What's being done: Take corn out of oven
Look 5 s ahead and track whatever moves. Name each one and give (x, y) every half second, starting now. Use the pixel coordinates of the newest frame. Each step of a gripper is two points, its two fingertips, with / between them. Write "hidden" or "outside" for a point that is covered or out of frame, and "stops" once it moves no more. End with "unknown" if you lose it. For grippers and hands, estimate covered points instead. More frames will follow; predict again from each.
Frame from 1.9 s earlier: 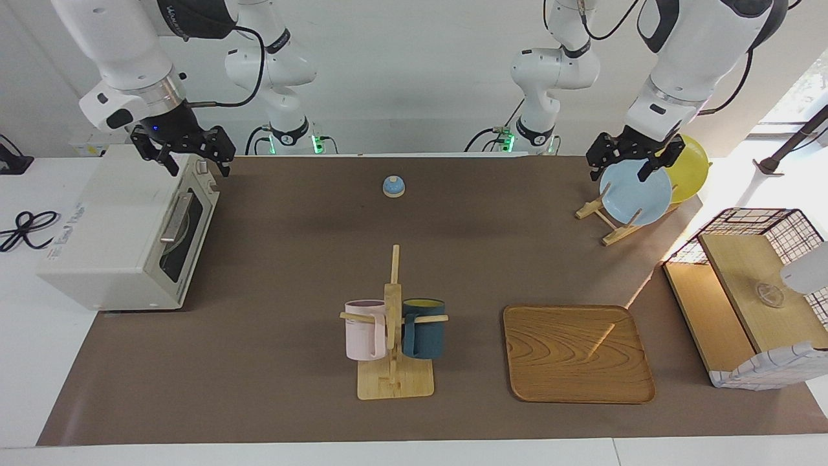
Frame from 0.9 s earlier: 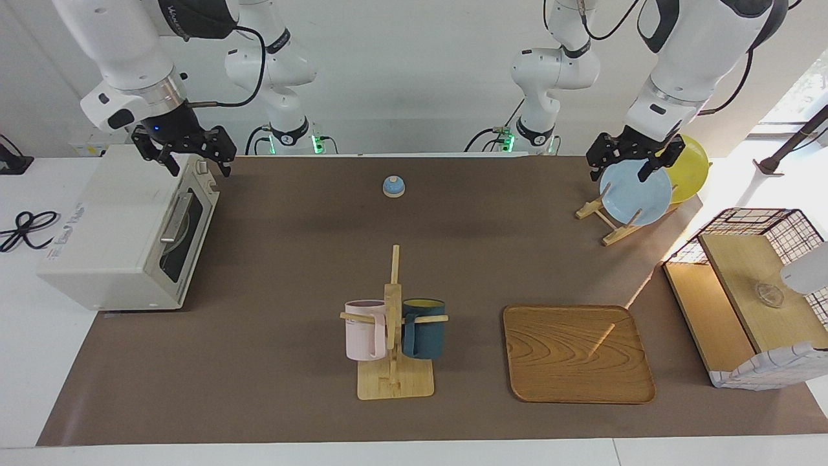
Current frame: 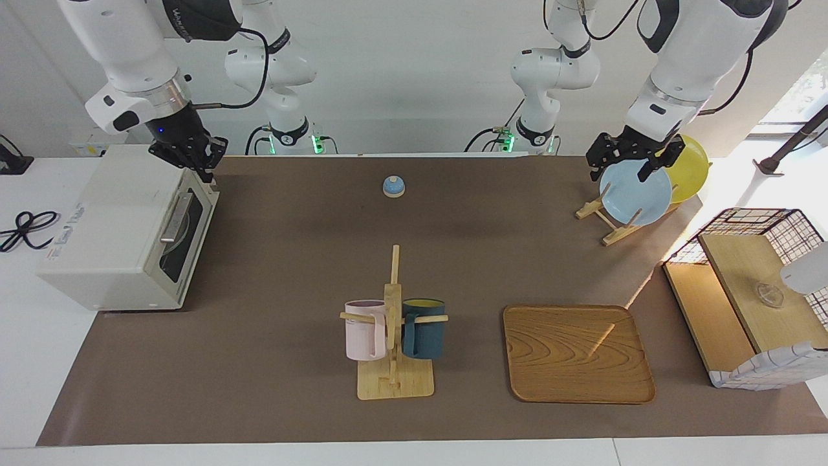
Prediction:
toaster oven door: (185, 242) (185, 242) (185, 242) (185, 242) (185, 242) (185, 242) (188, 242) (199, 243) (212, 246) (222, 250) (226, 252)
robot's left gripper: (597, 178)/(641, 178) (597, 178)/(641, 178) (597, 178)/(641, 178) (597, 178)/(641, 178) (597, 178)/(641, 178) (597, 178)/(641, 178) (597, 178)/(641, 178) (597, 178)/(641, 178) (591, 186)/(635, 187) (553, 213)/(593, 216) (534, 222)/(574, 227)
robot's right gripper: (206, 179)/(209, 179) (213, 191)/(214, 191) (196, 200)/(196, 200) (181, 202)/(181, 202) (177, 205)/(177, 206) (176, 210)/(176, 211) (185, 212)/(185, 212) (217, 221)/(217, 221) (240, 236)/(240, 236) (256, 251)/(256, 251) (259, 254)/(259, 254)

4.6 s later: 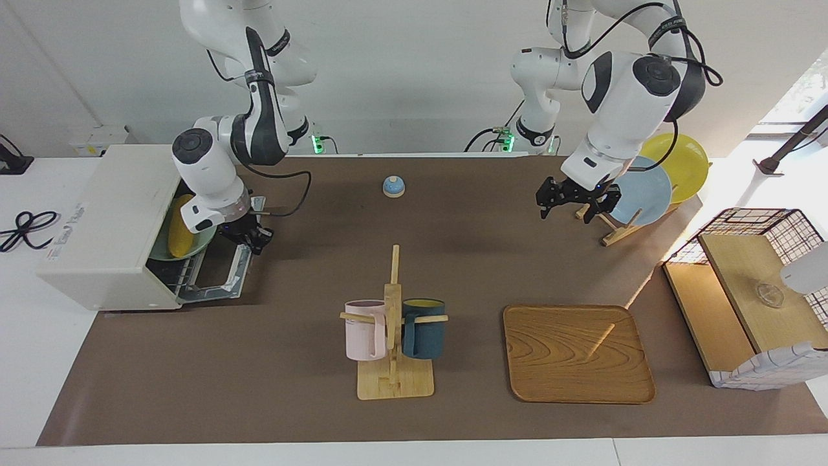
light green plate: (180, 232) (183, 232) (187, 233) (189, 233) (189, 233) (189, 233) (189, 233) (189, 233) (189, 233) (190, 232) (235, 239)
yellow corn cob: (182, 227) (185, 227) (190, 229) (193, 229) (193, 229) (193, 229) (193, 229) (193, 229) (193, 229) (188, 230) (230, 236)
robot's left gripper: (545, 217)/(585, 221) (533, 222)/(573, 227) (532, 222)/(571, 227) stops
robot's right gripper: (257, 252)/(257, 252) (260, 255)/(260, 255) (263, 256)/(264, 256) (281, 254)/(282, 254) (248, 237)/(255, 238) (226, 231)/(241, 235) (224, 230)/(240, 233) (222, 229)/(238, 231) (217, 228)/(232, 230) (224, 228)/(225, 228) (267, 227)/(268, 227)

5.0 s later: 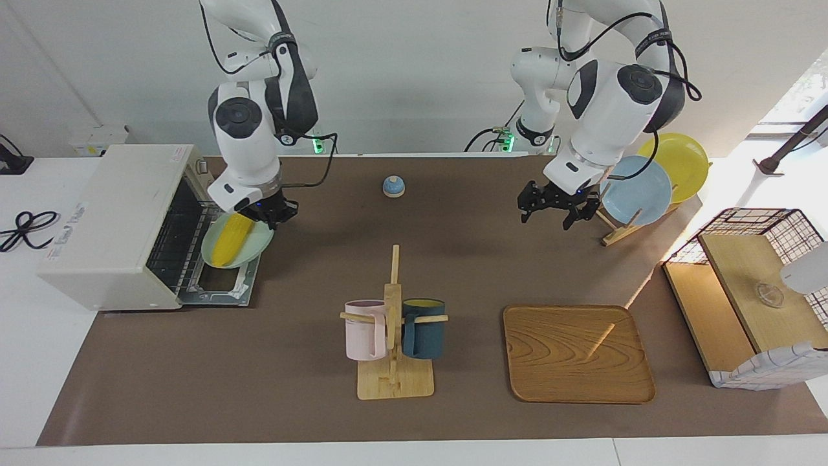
toaster oven door: (229, 255) (229, 255) (229, 255) (229, 255) (229, 255) (229, 255) (229, 255) (227, 254) (208, 247) (188, 242) (185, 242)
light green plate: (238, 239) (295, 236) (359, 241) (374, 252) (386, 260) stops
yellow corn cob: (233, 237) (291, 233) (357, 237) (373, 249) (384, 258) stops
robot's left gripper: (526, 221)/(565, 227) (527, 222)/(565, 228) (526, 222)/(565, 228) (526, 223)/(565, 229) (522, 224)/(561, 231) (469, 229)/(507, 239) (402, 227)/(437, 241) (376, 236)/(407, 251) (370, 243)/(401, 258) stops
robot's right gripper: (272, 227)/(273, 227) (331, 228)/(333, 229) (400, 244)/(400, 244) (414, 255)/(421, 256) (381, 246)/(384, 247) (310, 253)/(310, 254) (279, 257)/(279, 257) (263, 256)/(264, 256) (252, 244)/(252, 244) (185, 214)/(186, 214) (180, 210)/(181, 210)

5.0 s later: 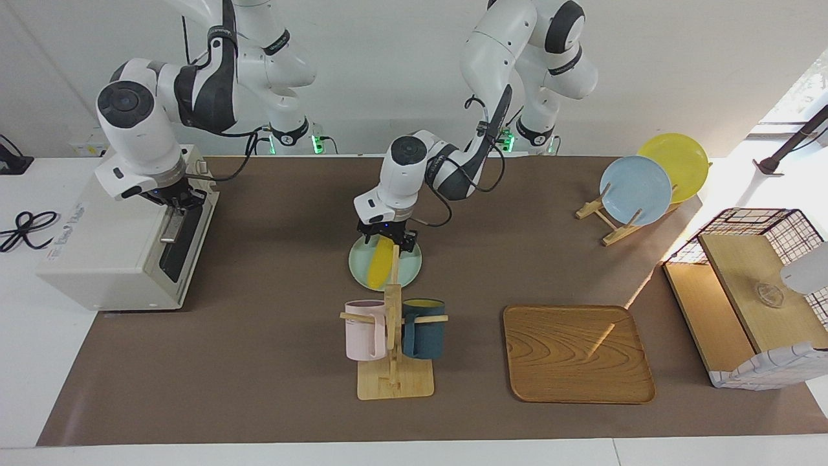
yellow corn cob: (384, 258) (394, 258) (428, 262) (517, 285) (570, 324) (578, 354) (574, 363) (568, 360) stops
robot's left gripper: (367, 244)/(397, 257) (374, 253)/(392, 259) (414, 241)/(435, 246) (505, 273)/(527, 272) (561, 304)/(582, 302) (559, 347)/(580, 344) (556, 347)/(583, 344) (554, 335)/(591, 332) (569, 270)/(610, 270) (588, 191)/(631, 192) (582, 170)/(624, 171)
robot's right gripper: (180, 211)/(180, 211) (169, 185)/(191, 188) (147, 153)/(192, 156) (147, 152)/(193, 155) (149, 151)/(196, 153) (147, 152)/(194, 153) (148, 154)/(195, 156) stops

